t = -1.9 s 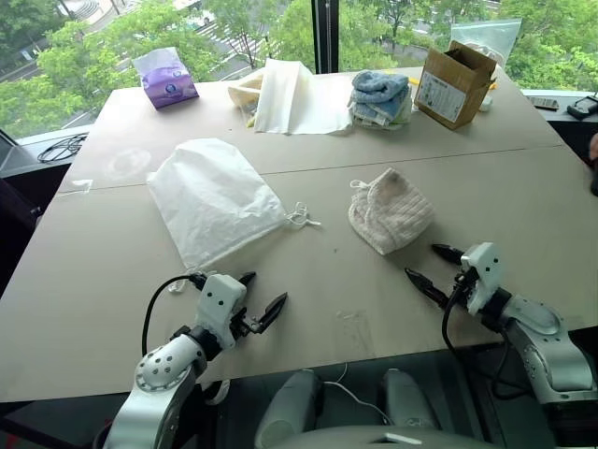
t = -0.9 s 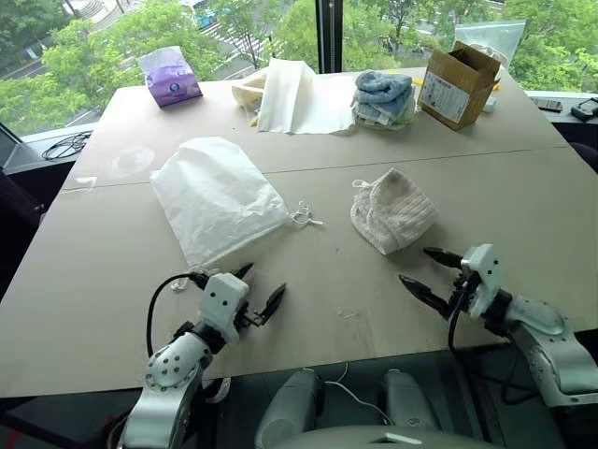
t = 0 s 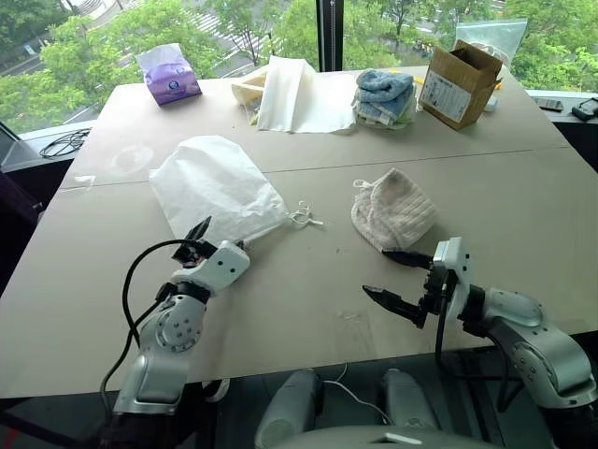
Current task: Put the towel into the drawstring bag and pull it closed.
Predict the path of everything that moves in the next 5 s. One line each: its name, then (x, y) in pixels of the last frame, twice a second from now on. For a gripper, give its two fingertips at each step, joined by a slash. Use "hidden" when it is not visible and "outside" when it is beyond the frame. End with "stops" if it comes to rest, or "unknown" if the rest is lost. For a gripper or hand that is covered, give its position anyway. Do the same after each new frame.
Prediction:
white drawstring bag: (215, 200) (213, 191) (229, 173) (240, 162) (262, 151) (282, 150) (291, 155) (294, 164) (280, 178) (268, 153) (304, 149)
beige towel: (392, 211) (392, 211) (390, 211) (383, 213) (381, 217) (379, 222) (335, 210) (332, 203) (323, 190) (314, 188) (324, 180)
left gripper: (211, 216)/(243, 239) (222, 217)/(231, 226) (233, 191)/(238, 196) (247, 169)/(251, 173) (250, 136)/(255, 139) (275, 136)/(279, 140) (289, 148)/(293, 151) (302, 158)/(305, 161) (312, 170)/(315, 174) (324, 179)/(326, 182) (320, 185)/(323, 189)
right gripper: (362, 286)/(381, 252) (368, 261)/(391, 230) (383, 218)/(410, 194) (376, 216)/(403, 197) (384, 221)/(393, 210) (383, 222)/(388, 216) (341, 209)/(346, 205) (335, 204)/(340, 200) (321, 194)/(325, 190) (309, 195)/(313, 191) (326, 184)/(333, 178)

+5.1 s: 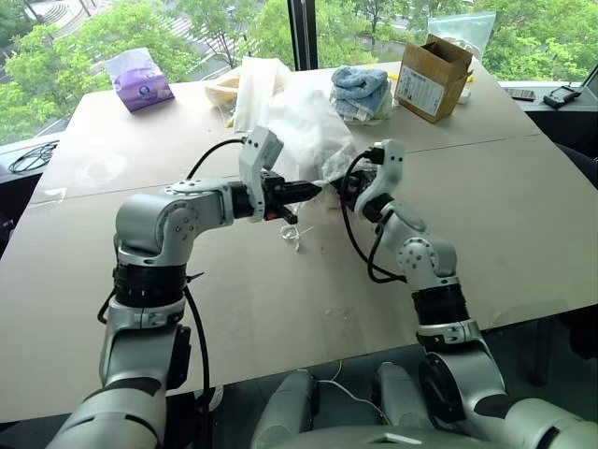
white drawstring bag: (309, 150) (313, 164) (314, 166) (304, 155) (306, 159) (311, 163) (317, 167) (319, 166) (323, 165) (332, 161) (341, 162)
beige towel: (326, 179) (325, 196) (325, 194) (316, 158) (314, 162) (316, 169) (318, 176) (320, 176) (323, 175) (334, 173) (345, 173)
left gripper: (320, 186)/(322, 190) (312, 167)/(316, 171) (318, 172)/(321, 176) (328, 176)/(331, 180) (327, 174)/(330, 177) (325, 171)/(328, 175) (322, 168)/(326, 172) (322, 169)/(325, 172) (322, 169)/(325, 173) (322, 170)/(330, 176) (301, 186)/(314, 196)
right gripper: (329, 182)/(336, 176) (323, 225)/(344, 208) (320, 215)/(338, 200) (323, 167)/(332, 161) (333, 175)/(347, 167) (348, 186)/(369, 177) (363, 197)/(391, 186) (374, 197)/(393, 189) (388, 197)/(397, 194) (415, 188)/(420, 187) (425, 182)/(429, 180)

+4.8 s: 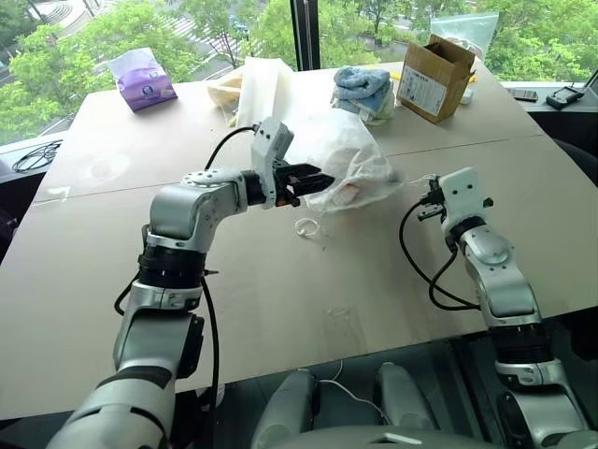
white drawstring bag: (339, 160) (344, 165) (347, 164) (345, 166) (349, 166) (352, 166) (349, 166) (350, 166) (349, 166) (350, 160) (353, 154)
beige towel: (343, 173) (348, 174) (350, 173) (349, 176) (354, 175) (355, 173) (353, 173) (353, 174) (352, 173) (352, 167) (354, 159)
left gripper: (321, 169)/(335, 179) (271, 211)/(283, 222) (300, 214)/(312, 224) (305, 218)/(311, 223) (258, 191)/(262, 193) (272, 197)/(282, 208) (313, 211)/(327, 230) (318, 209)/(332, 228) (322, 215)/(326, 222) (278, 203)/(281, 206) (223, 185)/(227, 186)
right gripper: (430, 181)/(435, 179) (417, 183)/(421, 181) (414, 181)/(419, 180) (413, 186)/(417, 184) (433, 180)/(437, 178) (438, 177)/(443, 175) (433, 180)/(438, 178) (434, 181)/(438, 179) (433, 181)/(437, 179) (447, 180)/(451, 179) (464, 179)/(469, 178)

